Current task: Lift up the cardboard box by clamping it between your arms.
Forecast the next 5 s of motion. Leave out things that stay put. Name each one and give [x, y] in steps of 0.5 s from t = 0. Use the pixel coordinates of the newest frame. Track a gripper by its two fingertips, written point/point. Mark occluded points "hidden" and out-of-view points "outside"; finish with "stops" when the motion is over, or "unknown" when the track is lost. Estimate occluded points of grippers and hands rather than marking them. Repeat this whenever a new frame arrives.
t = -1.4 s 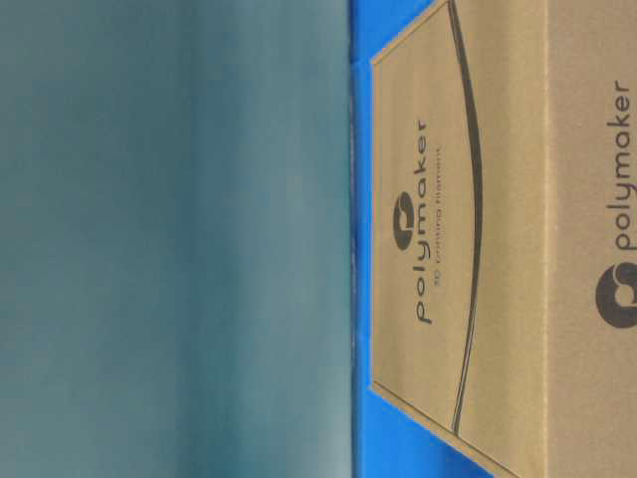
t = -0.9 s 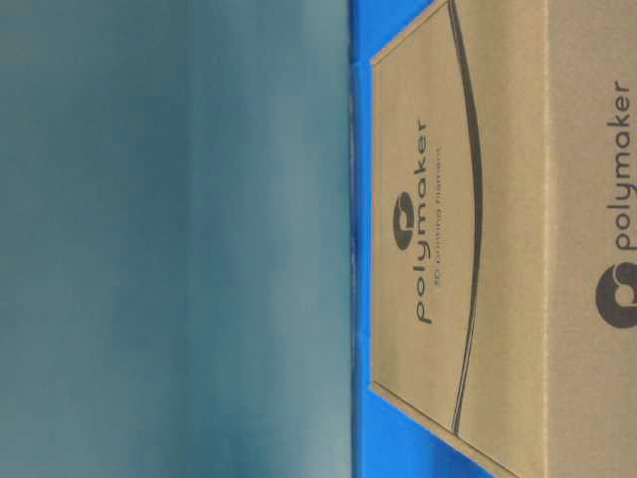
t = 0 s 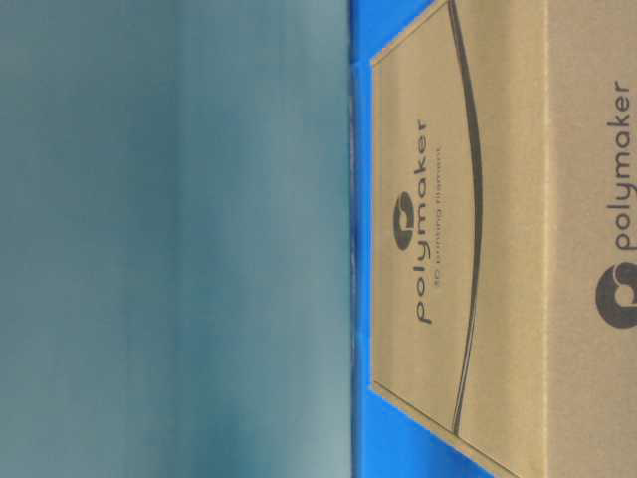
brown Polymaker cardboard box: [526, 233] [526, 233] [526, 233] [526, 233] [526, 233] [527, 234] [435, 235] [266, 231] [58, 221] [0, 209] [0, 204]
left gripper: outside outside outside [475, 456]/[512, 475] [473, 439]/[510, 462] [472, 430]/[509, 454] [364, 432]/[394, 464] [289, 433]/[314, 472] outside outside outside
right gripper: outside outside outside outside outside [469, 32]/[500, 4] [372, 30]/[399, 2] [304, 28]/[326, 0] outside outside outside

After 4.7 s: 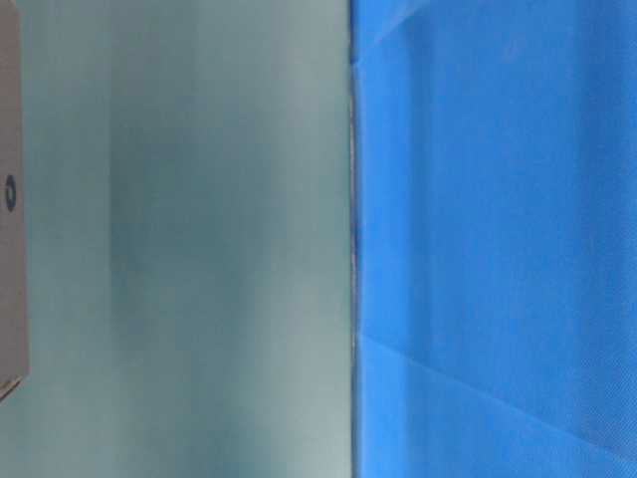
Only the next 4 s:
brown Polymaker cardboard box: [0, 204] [0, 204] [136, 215] [273, 227] [375, 232] [454, 233] [513, 235] [523, 231] [522, 228]
left gripper: outside outside outside [249, 423]/[271, 464] [302, 426]/[327, 463] [389, 430]/[419, 461] [452, 434]/[485, 463] [460, 432]/[492, 461] [462, 455]/[494, 469]
right gripper: outside outside outside [275, 16]/[297, 0] [321, 20]/[346, 1] [398, 26]/[426, 1] [457, 32]/[487, 4] [467, 29]/[498, 2] outside

